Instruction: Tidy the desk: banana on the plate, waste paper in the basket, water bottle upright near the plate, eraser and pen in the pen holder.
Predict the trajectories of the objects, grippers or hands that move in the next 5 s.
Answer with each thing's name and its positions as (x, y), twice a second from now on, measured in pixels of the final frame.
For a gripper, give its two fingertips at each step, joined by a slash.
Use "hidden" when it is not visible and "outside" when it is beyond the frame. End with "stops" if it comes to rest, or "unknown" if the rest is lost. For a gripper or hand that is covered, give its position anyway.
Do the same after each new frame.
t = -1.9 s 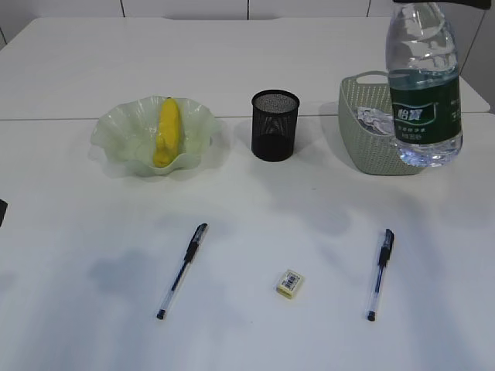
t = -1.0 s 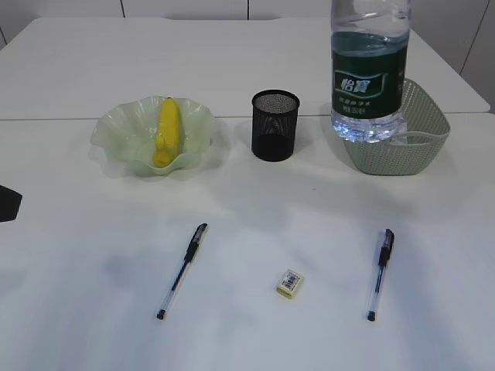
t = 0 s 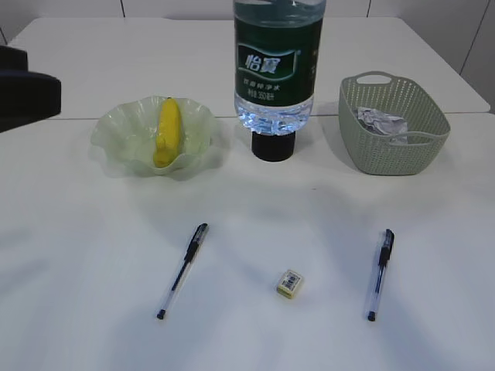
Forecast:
clear water bottle with green label: (279, 22) (221, 41) (164, 60) (117, 53) (99, 31) (84, 16) (80, 17) (80, 18) (81, 30) (79, 34) (78, 41)
robot's left gripper: (23, 59)/(49, 78) (31, 25)/(55, 45) (31, 11)/(54, 29) (62, 28)/(82, 49) (76, 39)/(103, 62) (93, 33)/(122, 55) (106, 36)/(131, 63) (108, 36)/(129, 60) (106, 36)/(128, 61) (104, 42)/(127, 69) (86, 43)/(114, 68)

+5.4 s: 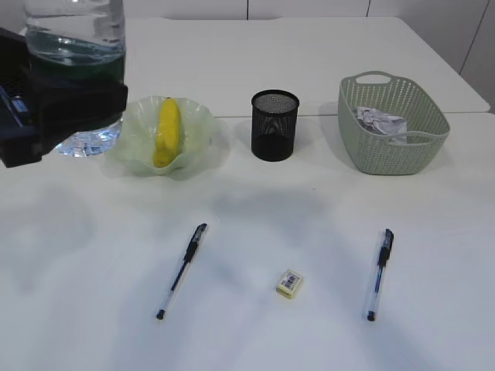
clear water bottle with green label: (77, 46) (74, 57) (72, 67) (58, 66) (31, 50) (28, 36) (24, 46) (18, 52) (16, 49) (13, 42) (11, 35)
robot's left gripper: (87, 58)/(116, 82) (62, 63)/(92, 83) (61, 83)/(90, 98) (60, 87)/(88, 100) (27, 74)/(57, 87) (23, 60)/(52, 72) (23, 69)/(52, 81) (8, 72)/(38, 86) (5, 61)/(35, 78) outside/(30, 78) outside/(29, 66)

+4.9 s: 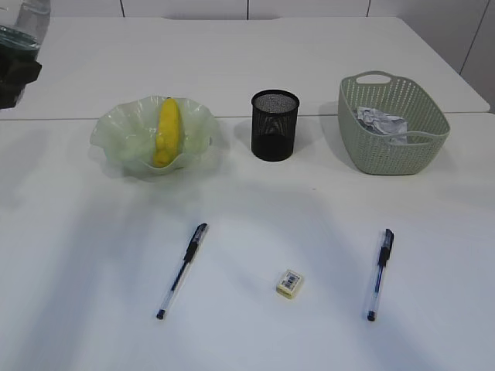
clear water bottle with green label: (11, 36) (10, 35) (7, 29) (12, 45) (18, 61) (37, 95) (55, 125) (72, 148) (84, 164) (86, 169) (90, 169)
robot's left gripper: outside/(28, 66) outside/(24, 65) outside/(20, 53) outside/(23, 34) (10, 80)/(44, 84) (36, 111)/(67, 114) (53, 144)/(83, 148) (72, 158)/(99, 162) (83, 184)/(108, 188) (83, 186)/(109, 190) (89, 191)/(114, 194)
robot's right gripper: outside outside outside outside outside outside outside outside outside (348, 29)/(375, 11) (358, 30)/(386, 12)

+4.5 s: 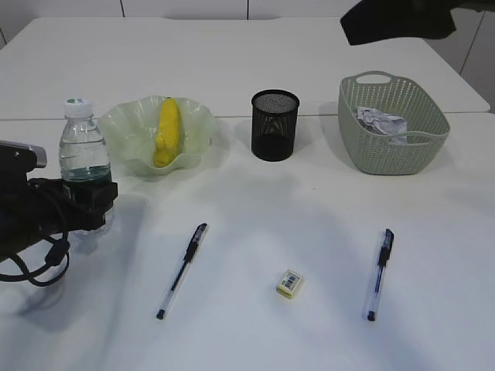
clear water bottle with green label: (86, 169) (91, 169) (96, 169) (97, 172) (95, 179) (94, 182) stops
robot's left gripper: (84, 186)/(109, 190) (89, 191)/(114, 194) (91, 181)/(117, 184) (94, 187)/(121, 191) (92, 189)/(123, 194) (88, 203)/(121, 208) (77, 218)/(111, 225) (57, 218)/(94, 225) (38, 196)/(78, 204) (21, 180)/(62, 186) outside/(31, 159)
robot's right gripper: (349, 29)/(376, 12) (359, 30)/(386, 12) (359, 31)/(386, 14) (361, 29)/(389, 12) (361, 30)/(389, 13) (361, 30)/(389, 13) (362, 30)/(390, 13) (362, 30)/(390, 13) (372, 17)/(401, 1) (411, 0)/outside (443, 7)/outside

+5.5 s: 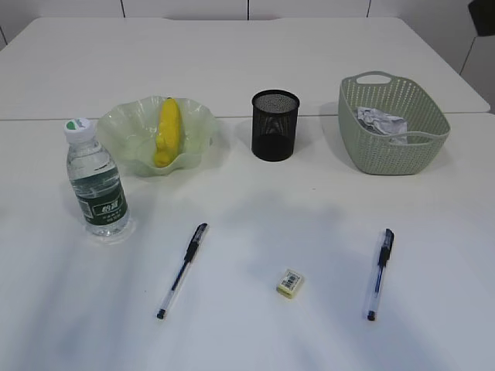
robot's left gripper: outside outside outside/(45, 104) (34, 107)/(81, 115) (52, 102)/(95, 111) (34, 117)/(76, 131) (31, 123)/(72, 138) outside/(40, 142) outside/(29, 144) outside/(25, 152) outside/(15, 151)
robot's right gripper: (481, 15)/outside (488, 21)/outside (480, 70)/outside (475, 114)/outside (428, 166)/(451, 147) (352, 208)/(373, 186) (322, 244)/(342, 222) (297, 295)/(316, 264) (284, 294)/(303, 265) (276, 299)/(294, 271) (274, 304)/(293, 276)

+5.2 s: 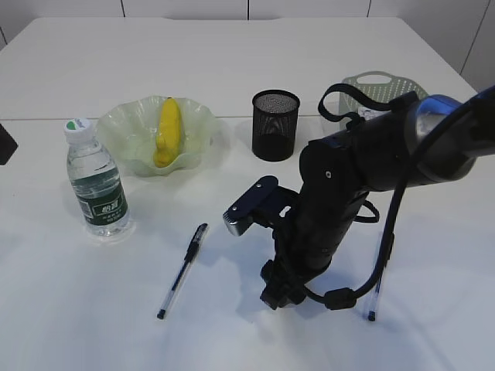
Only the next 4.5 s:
robot's left gripper: outside/(11, 149) outside/(7, 151) outside/(3, 151) outside/(1, 154) stops
robot's right gripper: (275, 304)/(293, 276) (280, 302)/(292, 283) (281, 303)/(293, 284) (279, 270)/(292, 251) (273, 214)/(287, 196) (300, 152)/(316, 139) (304, 118)/(321, 106) (281, 108)/(297, 98) (276, 106)/(292, 98) (266, 101)/(281, 94)

